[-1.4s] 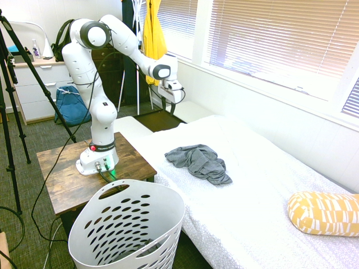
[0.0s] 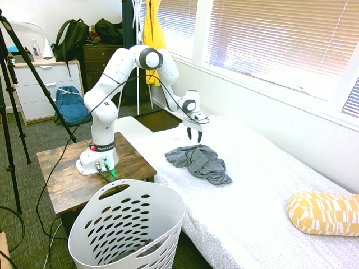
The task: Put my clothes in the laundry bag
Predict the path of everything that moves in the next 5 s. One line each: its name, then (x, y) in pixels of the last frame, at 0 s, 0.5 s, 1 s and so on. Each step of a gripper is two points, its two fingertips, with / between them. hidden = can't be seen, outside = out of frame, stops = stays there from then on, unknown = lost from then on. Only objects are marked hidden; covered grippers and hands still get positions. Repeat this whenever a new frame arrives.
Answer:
gray shirt: (199, 163) (199, 163) (199, 163) (199, 163) (199, 163) (200, 162) (200, 146) (205, 128) (200, 108) (183, 106) (169, 146)
gripper: (199, 142)/(192, 139) (203, 154)/(196, 150) (204, 157)/(197, 153) (204, 156)/(200, 154) (201, 159)/(201, 158) (201, 149)/(201, 149) (202, 118)/(202, 118) (210, 84)/(210, 84) (208, 40)/(208, 40) (189, 24)/(189, 24) (175, 86)/(175, 86)

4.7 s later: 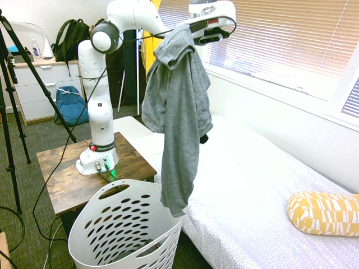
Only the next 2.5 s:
gray shirt: (177, 110) (165, 165) (141, 196) (133, 216) (134, 233) (136, 251)
gripper: (183, 37)/(183, 37) (168, 113)/(168, 113) (140, 153)/(140, 153) (143, 166)/(141, 166) (164, 169)/(156, 167) (193, 140)/(184, 136)

